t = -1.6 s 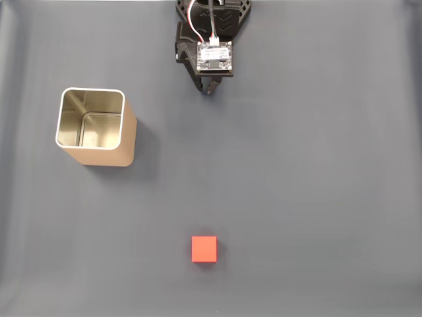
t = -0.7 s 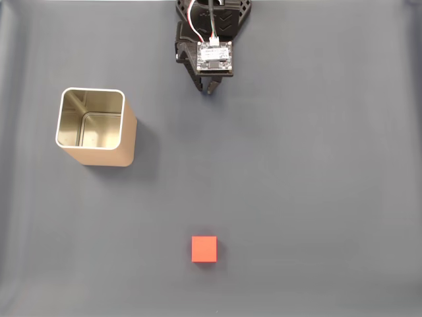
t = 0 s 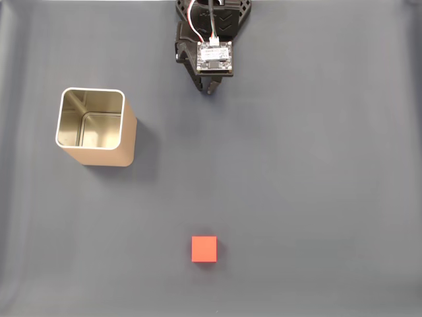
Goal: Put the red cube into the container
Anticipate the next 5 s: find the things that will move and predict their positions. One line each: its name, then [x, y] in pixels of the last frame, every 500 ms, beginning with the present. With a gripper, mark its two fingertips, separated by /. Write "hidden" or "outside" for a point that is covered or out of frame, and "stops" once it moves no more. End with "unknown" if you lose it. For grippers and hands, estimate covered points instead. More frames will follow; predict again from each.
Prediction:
gripper: [204, 81]/[204, 82] [204, 81]/[204, 82] [204, 81]/[204, 82] [204, 81]/[204, 82] [203, 81]/[205, 82] [193, 124]/[193, 124] [185, 145]/[187, 146] [178, 196]/[211, 201] [177, 228]/[233, 232] [183, 249]/[238, 253] [191, 253]/[244, 255]

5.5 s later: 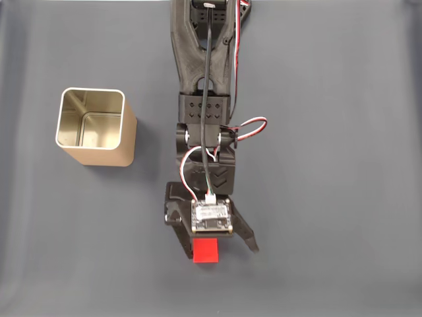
red cube: [205, 250] [208, 250] [208, 250] [206, 245] [204, 237] [202, 228] [152, 193] [85, 140] [76, 105] [78, 107] [85, 113]
gripper: [194, 253]/[248, 258] [198, 245]/[250, 250] [198, 244]/[249, 248] [192, 248]/[225, 251] [192, 248]/[209, 249] [192, 238]/[209, 239] [151, 206]/[168, 210] [69, 138]/[84, 148] [72, 104]/[85, 115] [73, 104]/[86, 115] [69, 109]/[86, 126]

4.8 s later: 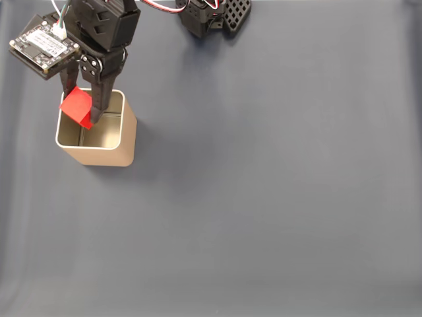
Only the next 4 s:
red cube: [79, 108] [93, 121] [106, 135] [109, 138] stops
gripper: [72, 107]/[85, 118] [63, 109]/[92, 140] [65, 104]/[107, 150] [68, 115]/[94, 140] [173, 141]/[173, 141] [203, 124]/[203, 124] [201, 106]/[201, 106] [203, 86]/[203, 86] [203, 82]/[203, 82]

